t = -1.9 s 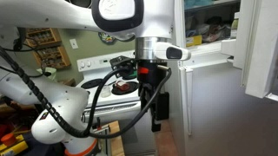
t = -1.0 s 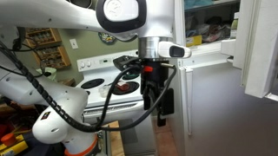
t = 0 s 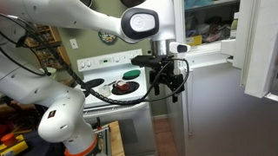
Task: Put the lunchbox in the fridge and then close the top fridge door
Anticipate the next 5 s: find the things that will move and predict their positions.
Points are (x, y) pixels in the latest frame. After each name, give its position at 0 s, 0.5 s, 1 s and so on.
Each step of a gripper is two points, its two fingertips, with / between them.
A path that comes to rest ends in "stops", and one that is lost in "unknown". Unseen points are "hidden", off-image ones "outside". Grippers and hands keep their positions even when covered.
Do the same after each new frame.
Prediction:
gripper: (175, 102)/(158, 96) (159, 83)/(146, 79) (142, 79)/(129, 76) (141, 80)/(128, 77) (135, 77)/(123, 76) (129, 78)/(118, 77) (127, 78)/(116, 77) (126, 76)/(115, 75) (113, 78)/(102, 78) (113, 81)/(102, 82) (116, 85)/(105, 86)

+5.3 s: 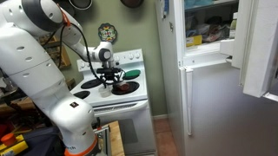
clear plastic lunchbox: (105, 91) (105, 91) (105, 91) (103, 88) (101, 83) (104, 80) (111, 75) (119, 69) (131, 62) (146, 54) (151, 51)
gripper: (116, 87)/(106, 88) (116, 89)/(105, 89) (112, 91)/(108, 91) (109, 90)/(108, 90) (108, 84)/(107, 84) (109, 83)/(107, 83) (120, 74)/(119, 73) (125, 70)/(124, 70) (137, 66)/(136, 66) (152, 58)/(151, 57) (153, 57)/(153, 56)

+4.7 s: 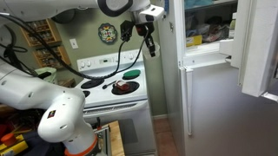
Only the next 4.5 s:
clear plastic lunchbox: (151, 51) (151, 51) (151, 51) (155, 49) (159, 44) (161, 41) (168, 24) (172, 14) (178, 3) hidden
gripper: (153, 57)/(153, 56) (153, 57)/(153, 56) (153, 57)/(153, 56) (155, 56)/(155, 55) (160, 45)/(160, 44) (160, 43)/(161, 43) (163, 30)/(164, 29) (167, 19)/(168, 18) (174, 8)/(175, 7) outside

